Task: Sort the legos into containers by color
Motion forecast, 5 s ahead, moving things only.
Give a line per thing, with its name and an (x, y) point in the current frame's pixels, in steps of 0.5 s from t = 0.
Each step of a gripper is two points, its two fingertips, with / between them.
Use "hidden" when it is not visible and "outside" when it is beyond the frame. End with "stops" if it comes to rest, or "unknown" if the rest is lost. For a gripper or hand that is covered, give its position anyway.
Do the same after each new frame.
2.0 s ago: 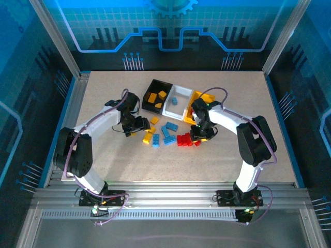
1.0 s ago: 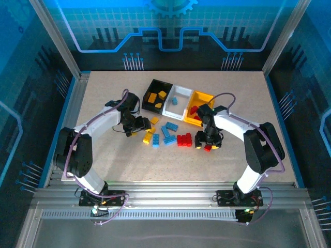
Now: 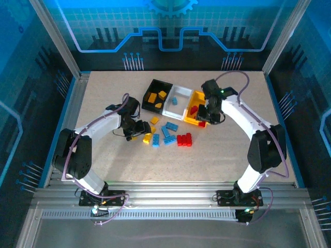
red lego brick: (203, 121) (203, 115) (203, 113) (202, 113) hidden hidden hidden hidden (203, 113) (203, 113) hidden
red lego brick: (189, 139) (189, 139) (189, 139) (189, 139) (189, 139) (195, 143) (196, 142) (197, 137) (199, 112) (203, 107) hidden
yellow lego brick: (148, 138) (148, 138) (148, 138) (151, 137) (142, 148) (142, 148) (143, 147) (144, 147) (146, 147) (145, 147) (143, 147)
robot's left gripper: (137, 138)/(148, 134) (138, 142)/(149, 139) (138, 138)/(148, 137) (141, 136)/(151, 136) (131, 147)/(142, 146) (131, 144)/(142, 143) (132, 145)/(144, 144) (136, 145)/(147, 144) (136, 144)/(149, 143) (137, 146)/(149, 145) (138, 150)/(146, 150)
robot's right gripper: (199, 121)/(205, 122) (198, 109)/(205, 111) (197, 115)/(207, 118) (195, 135)/(206, 137) (188, 137)/(198, 137) (193, 139)/(199, 140) (194, 142)/(201, 143) (196, 136)/(200, 137) (199, 105)/(203, 107) (201, 99)/(209, 103) (198, 119)/(208, 122)

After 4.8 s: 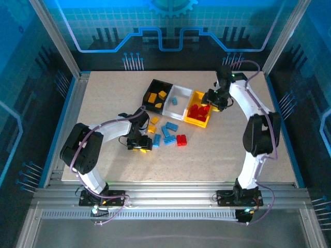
red lego brick: (184, 140) (184, 140) (186, 142) (190, 145) (191, 146) (191, 145) (191, 142) (193, 137) (202, 110) stops
yellow lego brick: (144, 147) (141, 146) (139, 135) (143, 113) (152, 102) (156, 100) stops
robot's left gripper: (138, 150)/(148, 150) (138, 149)/(144, 150) (138, 144)/(144, 144) (148, 108)/(154, 108) (153, 99)/(159, 98) (147, 103)/(157, 101) (138, 122)/(149, 121) (139, 133)/(150, 133) (144, 139)/(156, 140) (144, 144)/(155, 145) (147, 144)/(158, 145)
robot's right gripper: (204, 105)/(212, 109) (187, 132)/(197, 133) (182, 138)/(192, 138) (192, 145)/(202, 145) (192, 148)/(203, 148) (191, 148)/(202, 149) (188, 146)/(195, 147) (190, 139)/(195, 139) (199, 110)/(204, 111) (199, 107)/(208, 110) (198, 133)/(208, 135)

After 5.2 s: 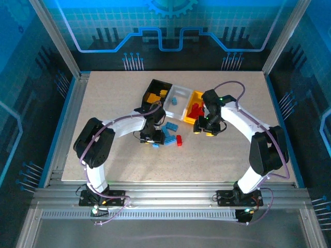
red lego brick: (179, 141) (179, 141) (180, 141) (190, 144) (199, 143) (202, 125) (201, 111) (200, 104) (197, 106) (197, 106) hidden
blue lego brick: (156, 141) (152, 142) (147, 140) (160, 122) (174, 107) (175, 106) (176, 106) (176, 106) (176, 106) (176, 106) hidden
robot's left gripper: (149, 143)/(160, 144) (149, 144)/(156, 145) (144, 143)/(151, 144) (159, 114)/(165, 114) (175, 103)/(181, 103) (168, 109)/(177, 108) (145, 139)/(156, 138) (137, 157)/(152, 152) (136, 155)/(153, 148) stops
robot's right gripper: (196, 132)/(206, 134) (179, 139)/(189, 139) (176, 141)/(183, 140) (189, 146)/(193, 146) (198, 146)/(202, 146) (201, 133)/(205, 134) (201, 105)/(204, 106) (199, 103)/(202, 104) (195, 99)/(202, 102) (191, 100)/(200, 103) (164, 125)/(175, 122)

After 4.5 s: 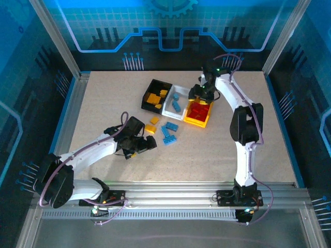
blue lego brick: (165, 132) (166, 132) (166, 132) (166, 129) (165, 126) (168, 122) (174, 115) (181, 109) hidden hidden hidden
robot's left gripper: (136, 154)/(153, 147) (136, 152)/(152, 145) (132, 150)/(149, 144) (131, 151)/(148, 144) (130, 152)/(147, 146) (132, 158)/(148, 150) (132, 158)/(148, 149) (133, 157)/(148, 148) (133, 156)/(149, 147) (131, 155)/(147, 147) (129, 157)/(146, 148)
robot's right gripper: (190, 100)/(200, 103) (164, 125)/(175, 122) (162, 132)/(171, 130) (162, 133)/(168, 131) (162, 133)/(166, 132) (168, 111)/(171, 112) (180, 102)/(184, 104) (178, 98)/(185, 102) (163, 130)/(176, 128) (162, 140)/(176, 135) (164, 143)/(177, 138)

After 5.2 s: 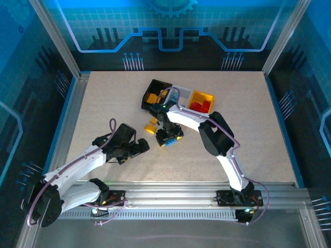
blue lego brick: (170, 141) (171, 141) (171, 115) (174, 104) (177, 97) (180, 99) (182, 100) hidden hidden hidden (184, 100)
robot's left gripper: (129, 157)/(146, 148) (129, 157)/(145, 149) (129, 157)/(145, 148) (123, 154)/(139, 145) (123, 151)/(139, 143) (123, 150)/(139, 143) (125, 147)/(141, 139) (134, 135)/(149, 127) (131, 137)/(146, 129) (128, 140)/(143, 131) (127, 143)/(142, 133)
robot's right gripper: (164, 145)/(176, 139) (166, 144)/(175, 139) (163, 116)/(173, 117) (172, 92)/(179, 98) (171, 92)/(179, 100) (171, 93)/(181, 102) (169, 97)/(182, 104) (171, 116)/(184, 117) (165, 125)/(177, 122) (166, 127)/(177, 123) (164, 133)/(174, 128)

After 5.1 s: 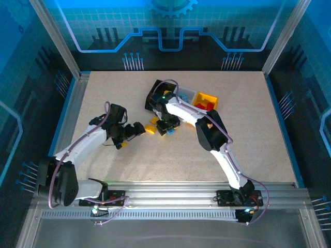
yellow curved lego brick: (150, 129) (150, 129) (150, 129) (150, 129) (150, 129) (150, 129) (150, 129) (149, 129) (148, 126) (149, 110) (156, 91)
blue lego brick: (169, 130) (170, 132) (178, 113) (180, 103) (175, 106) stops
robot's left gripper: (128, 143)/(142, 133) (126, 147)/(141, 137) (124, 148)/(139, 138) (123, 148)/(138, 138) (131, 134)/(149, 131) (143, 129)/(158, 133) (143, 127)/(158, 132) (142, 128)/(153, 131) (142, 130)/(152, 132) (143, 106)/(153, 103) (152, 94)/(162, 90)
robot's right gripper: (165, 134)/(173, 129) (168, 135)/(173, 132) (177, 110)/(182, 110) (178, 99)/(188, 101) (185, 110)/(196, 112) (189, 122)/(201, 125) (190, 124)/(201, 127) (189, 124)/(200, 127) (189, 124)/(200, 127) (188, 126)/(199, 129) (191, 141)/(202, 144)

